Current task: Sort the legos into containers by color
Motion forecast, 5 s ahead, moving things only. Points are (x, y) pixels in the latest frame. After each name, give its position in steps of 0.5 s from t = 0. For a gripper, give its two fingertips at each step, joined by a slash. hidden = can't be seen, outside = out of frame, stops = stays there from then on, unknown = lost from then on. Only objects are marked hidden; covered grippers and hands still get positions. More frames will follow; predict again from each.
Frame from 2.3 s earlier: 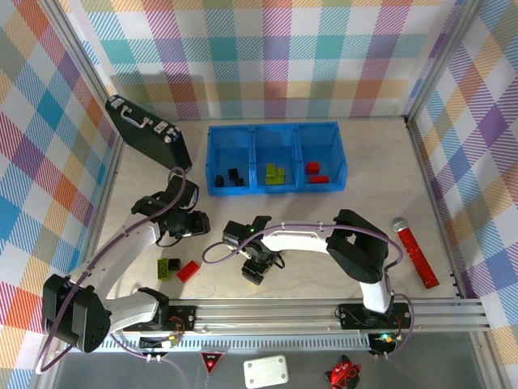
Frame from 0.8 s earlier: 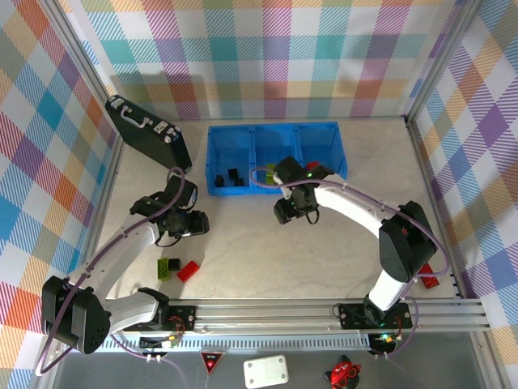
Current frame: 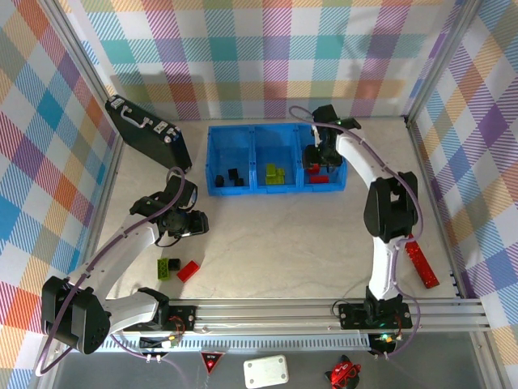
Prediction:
robot's left gripper: (190, 229)/(202, 227) (188, 230)/(201, 228) (187, 231)/(200, 228) (185, 240)/(198, 236) (178, 241)/(192, 236) (163, 258)/(180, 246) (158, 272)/(175, 246) (159, 281)/(166, 252) (167, 285)/(167, 257) (165, 283)/(165, 258) (164, 279)/(165, 260)
robot's right gripper: (309, 166)/(326, 165) (308, 155)/(324, 154) (308, 162)/(323, 161) (306, 164)/(324, 163) (309, 156)/(328, 157) (308, 164)/(327, 166) (304, 159)/(322, 162) stops

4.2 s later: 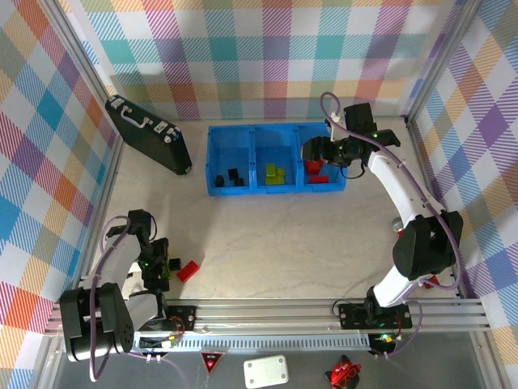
lime green lego brick: (163, 268) (163, 263) (162, 258) (162, 230) (180, 208) (217, 182) hidden hidden hidden hidden hidden
robot's left gripper: (167, 285)/(166, 257) (164, 281)/(165, 260) (163, 274)/(163, 256) (160, 241)/(166, 223) (174, 213)/(189, 202) (210, 182)/(228, 177) (245, 160)/(263, 157) (264, 151)/(281, 150) (267, 147)/(283, 146) (268, 148)/(283, 147) (265, 154)/(283, 152)
robot's right gripper: (304, 155)/(322, 158) (304, 155)/(322, 158) (304, 155)/(322, 158) (306, 155)/(324, 158) (314, 162)/(334, 164) (326, 179)/(348, 181) (335, 195)/(358, 197) (339, 199)/(363, 202) (341, 206)/(365, 209) stops

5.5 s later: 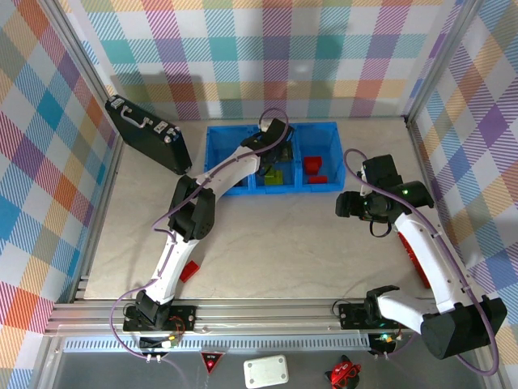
small black lego brick: hidden hidden (176, 264) (176, 264) (176, 264) (176, 264) (177, 264) (182, 262) (187, 246) (201, 215) (219, 185)
robot's left gripper: (264, 153)/(284, 150) (263, 154)/(282, 152) (245, 175)/(264, 175) (217, 214)/(237, 213) (183, 244)/(202, 240) (167, 264)/(185, 253) (175, 267)/(188, 258) (180, 265)/(188, 259) (183, 249)/(190, 244) (202, 216)/(209, 212) (221, 181)/(228, 179)
robot's right gripper: (342, 209)/(365, 212) (341, 209)/(364, 212) (337, 209)/(360, 212) (331, 211)/(354, 213) (325, 215)/(347, 216) (321, 217)/(344, 217) (321, 217)/(344, 217) (321, 217)/(344, 217) (322, 218)/(345, 218) (325, 218)/(348, 218) (328, 218)/(352, 218)

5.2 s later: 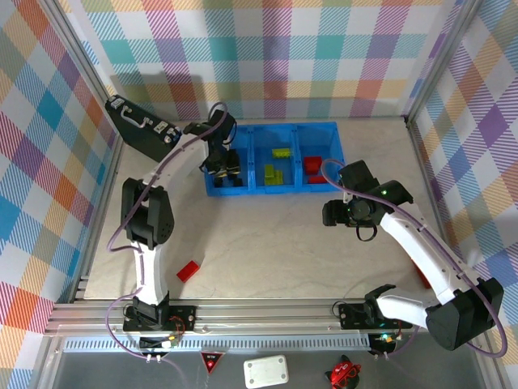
small black lego brick: (227, 173) (239, 171) (241, 174) (246, 170) stops
robot's left gripper: (228, 174)/(235, 172) (238, 173)/(245, 171) (239, 178)/(247, 176) (238, 178)/(249, 175) (235, 171)/(247, 167) (209, 181)/(221, 176) (185, 187)/(196, 181) (166, 193)/(177, 186) (161, 191)/(172, 184) stops
robot's right gripper: (329, 218)/(353, 219) (331, 220)/(355, 220) (331, 220)/(355, 220) (331, 221)/(355, 221) (317, 226)/(340, 224) (282, 230)/(304, 224) (239, 250)/(259, 238) (201, 270)/(218, 255) (185, 276)/(207, 258) (177, 277)/(198, 258) (179, 278)/(198, 260)

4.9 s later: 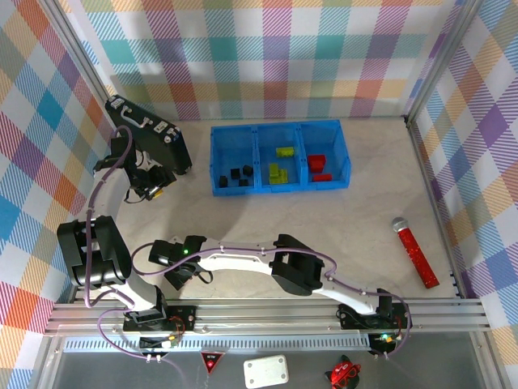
red lego brick: hidden hidden hidden hidden hidden (291, 183) (313, 170) (323, 167) hidden hidden hidden
robot's right gripper: (179, 278)/(198, 260) (182, 275)/(198, 261) (195, 272)/(209, 259) (220, 252)/(236, 242) (249, 220)/(267, 214) (287, 180)/(305, 184) (316, 162)/(325, 177) (328, 157)/(334, 172) (331, 155)/(336, 169) (331, 155)/(335, 169) (332, 149)/(337, 164)

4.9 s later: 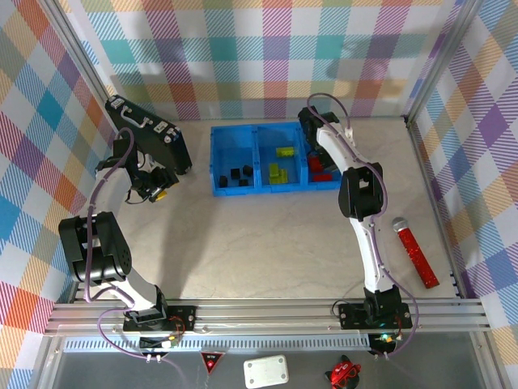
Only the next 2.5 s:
robot's left gripper: (165, 193)/(175, 184) (165, 193)/(176, 184) (164, 194)/(177, 183) (154, 199)/(176, 183) (146, 201)/(173, 189) (162, 206)/(188, 202)
robot's right gripper: (332, 150)/(337, 164) (331, 147)/(338, 165) (324, 132)/(341, 149) (327, 165)/(356, 170) (346, 198)/(374, 200) (346, 189)/(373, 191)

